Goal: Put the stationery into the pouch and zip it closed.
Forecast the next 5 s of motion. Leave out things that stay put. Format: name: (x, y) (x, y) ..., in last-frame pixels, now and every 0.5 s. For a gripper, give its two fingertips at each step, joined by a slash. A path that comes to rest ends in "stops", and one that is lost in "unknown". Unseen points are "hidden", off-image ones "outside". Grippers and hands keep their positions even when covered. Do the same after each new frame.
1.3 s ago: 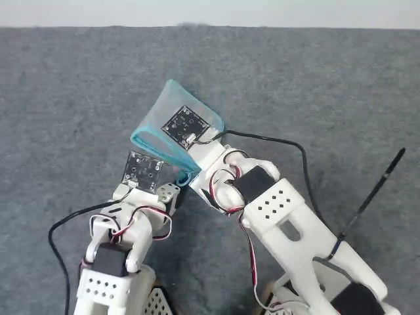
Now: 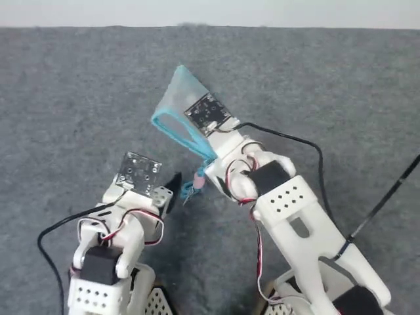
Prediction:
translucent blue-trimmed zip pouch with stationery: (192, 118) (184, 121) (182, 126) (183, 130) (202, 129) (210, 136) (218, 143) stops
left gripper: (148, 172)/(180, 173) (169, 173)/(197, 180) (173, 174)/(192, 179) (157, 169)/(163, 170) (144, 168)/(150, 168) (174, 181)/(180, 182) (189, 186)/(211, 195) (136, 172)/(160, 173) (110, 177)/(121, 176) (105, 190)/(112, 191) (108, 196)/(115, 196)
right gripper: (206, 141)/(211, 137) (200, 142)/(204, 138) (198, 149)/(202, 145) (203, 148)/(208, 145) (231, 147)/(238, 144) (265, 163)/(278, 159) (274, 155)/(284, 152) (284, 176)/(293, 173) (294, 194)/(301, 191) (299, 198)/(305, 196) (299, 198)/(305, 196)

